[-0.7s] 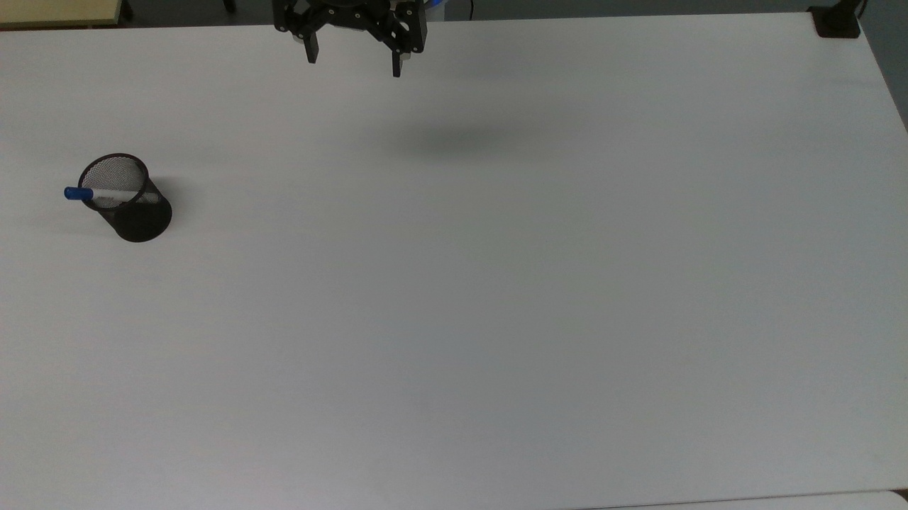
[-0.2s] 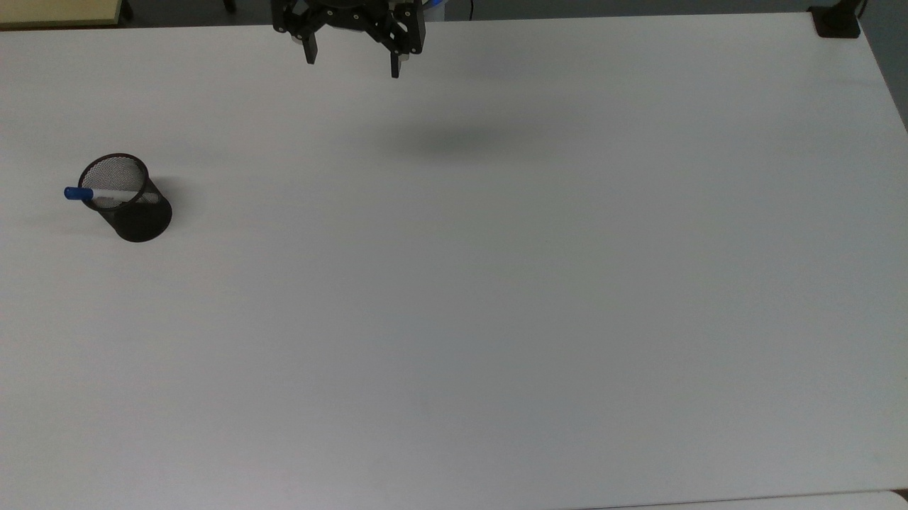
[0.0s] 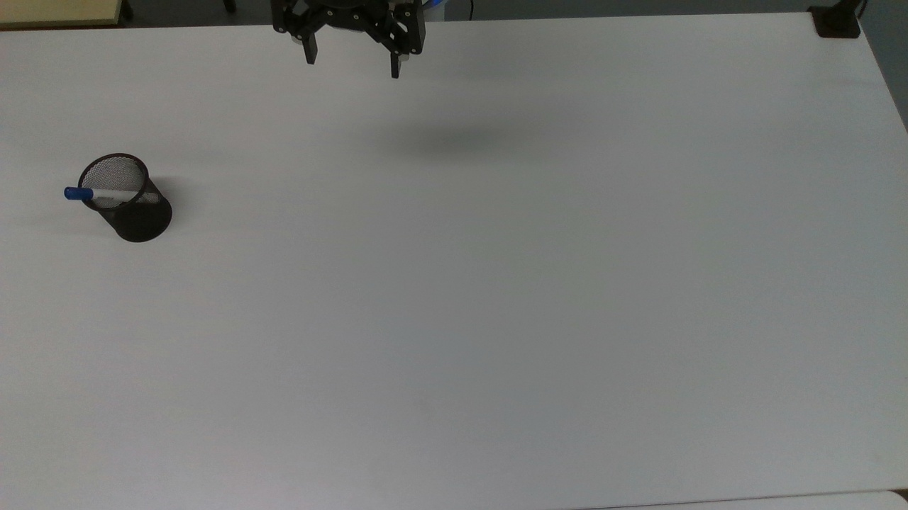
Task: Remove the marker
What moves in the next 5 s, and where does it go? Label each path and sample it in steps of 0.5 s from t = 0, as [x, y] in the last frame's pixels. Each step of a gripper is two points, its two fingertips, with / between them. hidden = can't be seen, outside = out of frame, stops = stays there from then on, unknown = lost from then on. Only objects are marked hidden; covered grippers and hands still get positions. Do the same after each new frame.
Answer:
white marker with blue cap: [112, 195] [112, 195] [112, 195] [112, 195] [112, 195] [111, 194] [111, 193] [111, 193] [104, 187] [85, 174] [139, 164]
black mesh pen cup: [126, 197] [126, 197] [126, 197] [126, 197] [126, 197] [126, 197] [126, 197] [126, 197] [115, 186] [109, 181] [109, 181]
gripper: [316, 58]/[393, 70] [264, 63]/[339, 81] [137, 116]/[199, 145] [72, 158]/[118, 181] [62, 182]/[103, 203] [59, 194]/[91, 210] [48, 189]/[90, 209] [59, 193]/[91, 207] [64, 195]/[77, 200] [47, 186]/[60, 191] [51, 161]/[66, 166]

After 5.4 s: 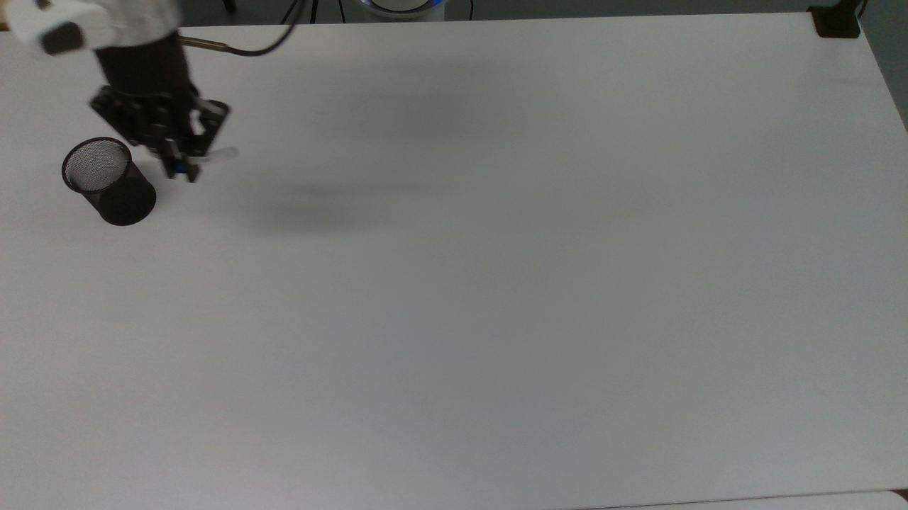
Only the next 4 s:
white marker with blue cap: [204, 159] [278, 153] [279, 179] [244, 204] [195, 204] [158, 205] stops
gripper: [174, 175]/[190, 177] [265, 182]/[279, 182] [272, 209]/[291, 210] [268, 204]/[334, 206] [339, 134]/[413, 146] [359, 63]/[437, 76] [343, 56]/[421, 71] stops

